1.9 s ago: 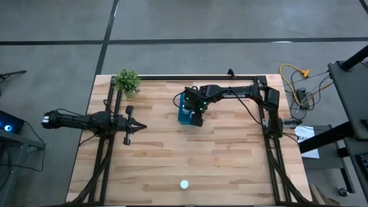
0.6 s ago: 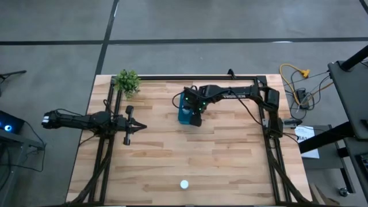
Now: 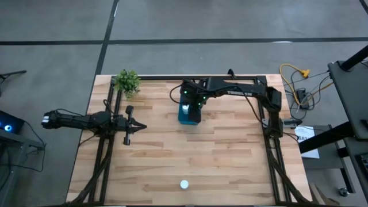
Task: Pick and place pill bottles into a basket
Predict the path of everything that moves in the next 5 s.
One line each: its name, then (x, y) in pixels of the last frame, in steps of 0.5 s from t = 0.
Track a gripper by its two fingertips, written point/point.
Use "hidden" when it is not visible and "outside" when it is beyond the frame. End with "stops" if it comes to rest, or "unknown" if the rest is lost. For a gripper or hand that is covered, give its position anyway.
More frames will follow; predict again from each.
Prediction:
robot's left gripper: (147, 127)/(147, 127) (147, 128)/(147, 128) (146, 128)/(146, 128) (148, 130)/(148, 130) (148, 131)/(148, 131) (153, 126)/(151, 133) (168, 139)/(163, 148) (176, 147)/(172, 156) (181, 156)/(176, 165) (187, 175)/(181, 183) (188, 180)/(182, 188)
robot's right gripper: (189, 113)/(189, 108) (195, 111)/(195, 111) (206, 117)/(206, 117) (222, 118)/(222, 118) (230, 119)/(230, 119) (229, 121)/(229, 121) stops

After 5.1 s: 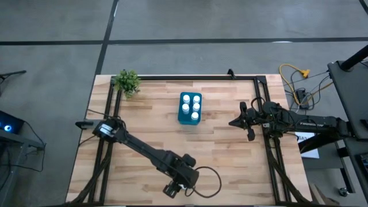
robot's left gripper: (188, 179)/(182, 188) (188, 180)/(183, 189) (189, 183)/(183, 192) (190, 183)/(184, 192) (189, 182)/(183, 191) (189, 182)/(184, 190) (190, 182)/(185, 191) (190, 183)/(185, 191) (190, 183)/(185, 192) (190, 185)/(186, 191) (193, 166)/(190, 172)

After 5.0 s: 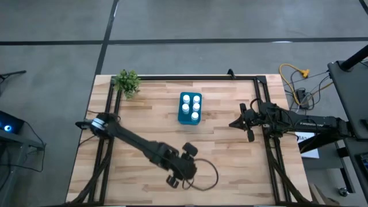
robot's left gripper: (193, 166)/(190, 172) (194, 130)/(192, 136) (192, 108)/(191, 113) (193, 109)/(191, 115) (191, 112)/(189, 118) (191, 108)/(189, 113) (189, 110)/(187, 115) stops

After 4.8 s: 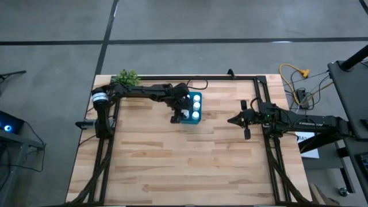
robot's left gripper: (188, 110)/(187, 116) (189, 112)/(187, 117) (189, 111)/(188, 119) (193, 106)/(191, 115) (179, 101)/(177, 111) (160, 110)/(160, 112) (150, 118)/(150, 118) (143, 119)/(143, 120) (141, 121)/(141, 121) (144, 119)/(144, 120) (146, 121)/(146, 121)
robot's right gripper: (227, 121)/(227, 121) (227, 121)/(227, 121) (227, 121)/(227, 121) (227, 121)/(227, 121) (227, 121)/(227, 121) (227, 121)/(227, 121) (228, 122)/(228, 122) (230, 120)/(230, 120) (233, 116)/(233, 116) stops

